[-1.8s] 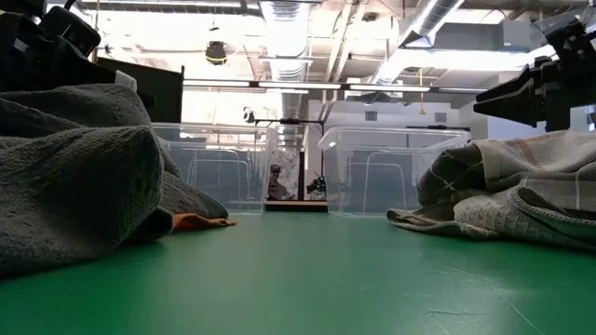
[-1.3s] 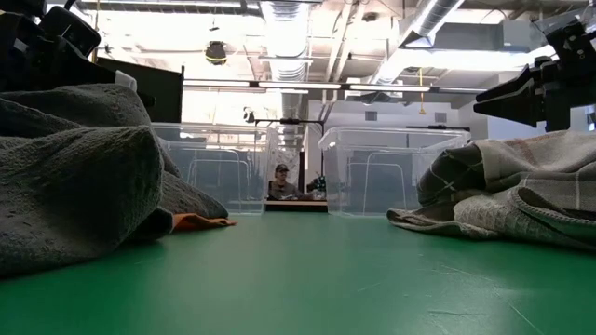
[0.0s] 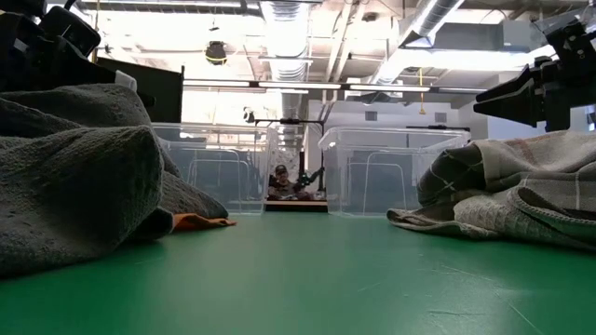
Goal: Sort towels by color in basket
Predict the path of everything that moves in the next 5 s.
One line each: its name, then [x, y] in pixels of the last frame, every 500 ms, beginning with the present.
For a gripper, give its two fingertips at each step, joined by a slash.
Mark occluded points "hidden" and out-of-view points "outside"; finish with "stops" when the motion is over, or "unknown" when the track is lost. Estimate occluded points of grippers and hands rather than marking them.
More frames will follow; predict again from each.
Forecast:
gray towel: [82, 181] [82, 181] [82, 181] [82, 181] [82, 181] [82, 181] [82, 181] [82, 181] [82, 181] [81, 181] [104, 150]
robot's right gripper: [473, 109]/[476, 98] [473, 109]/[476, 97] [469, 95]/[475, 102] [469, 71]/[467, 95] outside outside outside [211, 46]/[217, 59] [150, 107]/[165, 111] [126, 137]/[138, 137] [178, 74]/[178, 74]

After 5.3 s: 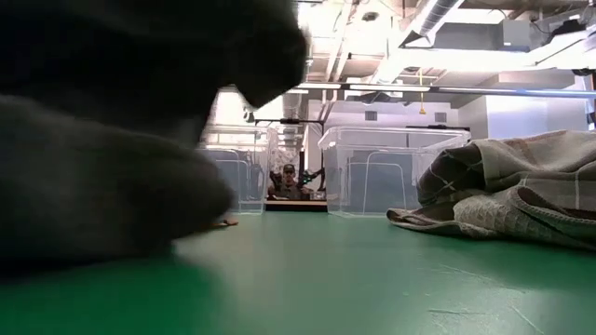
gray towel: [121, 126] [223, 163] [256, 181] [247, 195] [237, 212] [237, 215] [269, 197] [309, 172] [345, 115] [335, 32] [379, 36]
orange towel: hidden [48, 98] [65, 136] [67, 138] [67, 142] [67, 142] [94, 146] [128, 151] [161, 157] [226, 209] [240, 221]
robot's right gripper: outside outside [313, 112]/[302, 113] [273, 185]/[248, 173] [270, 267]/[243, 242] [274, 264]/[269, 260] [339, 129]/[333, 128] [349, 131]/[343, 130] [356, 33]/[352, 33] outside outside

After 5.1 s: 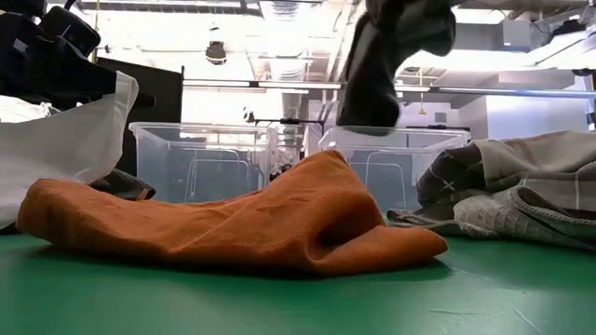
gray towel: [391, 42] [395, 94] [394, 134] [398, 153] [403, 163] stops
orange towel: [240, 221] [240, 221] [240, 221] [240, 221] [240, 221] [240, 221] [240, 222] [238, 226] [233, 227] [256, 187] [319, 102]
robot's right gripper: [395, 14]/[397, 12] [392, 73]/[394, 72] [379, 121]/[381, 120] [373, 150]/[380, 147] [373, 89]/[382, 90] outside [358, 93]/[313, 102] [276, 211]/[249, 196] [290, 249]/[263, 237] [311, 228]/[307, 227] [330, 35]/[329, 36]

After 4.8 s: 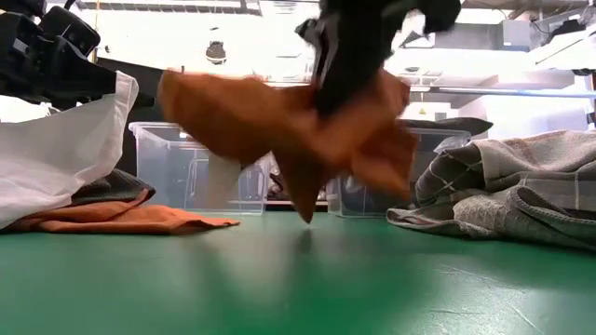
orange towel: [298, 132] [350, 58] [384, 72] [385, 127] [384, 159] [384, 157] [386, 144] [386, 142] [386, 151] stops
white towel: [56, 156] [56, 156] [56, 156] [56, 156] [56, 156] [56, 156] [56, 155] [61, 139] [66, 144] [55, 175] [48, 181]
robot's left gripper: [153, 109]/[136, 97] [153, 109]/[136, 97] [153, 109]/[136, 97] [153, 109]/[136, 97] [153, 109]/[136, 97] [153, 109]/[136, 97] [153, 109]/[136, 97] [163, 84]/[154, 67] [158, 98]/[146, 82] [90, 201]/[63, 188] [110, 166]/[80, 159]
robot's right gripper: [321, 103]/[318, 103] [353, 3]/[353, 3] [381, 71]/[382, 70] [380, 145]/[380, 145] [380, 178]/[381, 178] [379, 164]/[380, 164] [388, 145]/[389, 146] [387, 119]/[393, 122] [389, 137]/[397, 139] [393, 166]/[398, 166] [391, 92]/[395, 95]

